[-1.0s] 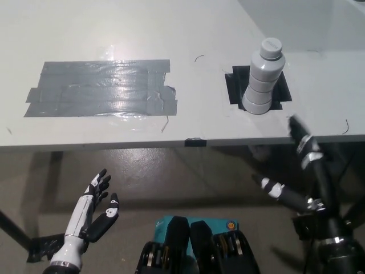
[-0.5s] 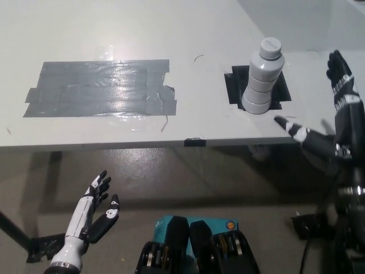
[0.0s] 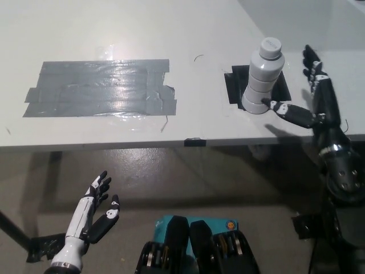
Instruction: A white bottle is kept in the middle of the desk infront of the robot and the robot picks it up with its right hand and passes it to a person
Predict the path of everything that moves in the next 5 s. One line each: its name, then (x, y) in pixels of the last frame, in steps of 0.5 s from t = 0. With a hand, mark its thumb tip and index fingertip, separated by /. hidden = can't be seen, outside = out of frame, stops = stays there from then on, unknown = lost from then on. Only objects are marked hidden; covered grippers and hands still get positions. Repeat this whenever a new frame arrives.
white bottle: (263, 77) (263, 77) (264, 74) (262, 62) (244, 60) (208, 45) (197, 44) (189, 27) hidden hidden hidden
left robot hand: (115, 195)/(106, 171) (115, 195)/(106, 171) (116, 194)/(106, 170) (117, 186)/(107, 162) stops
right robot hand: (262, 100)/(307, 45) (245, 100)/(281, 50) (246, 87)/(272, 60) (243, 58)/(265, 53) (225, 59)/(246, 48) (189, 45)/(209, 26) (179, 48)/(199, 23) (180, 56)/(203, 16) (197, 63)/(223, 14) (228, 123)/(268, 75) (242, 186)/(279, 127)
human hand: outside outside outside outside outside (194, 1)/(176, 13) (195, 9)/(174, 22) (187, 1)/(167, 7) outside outside outside

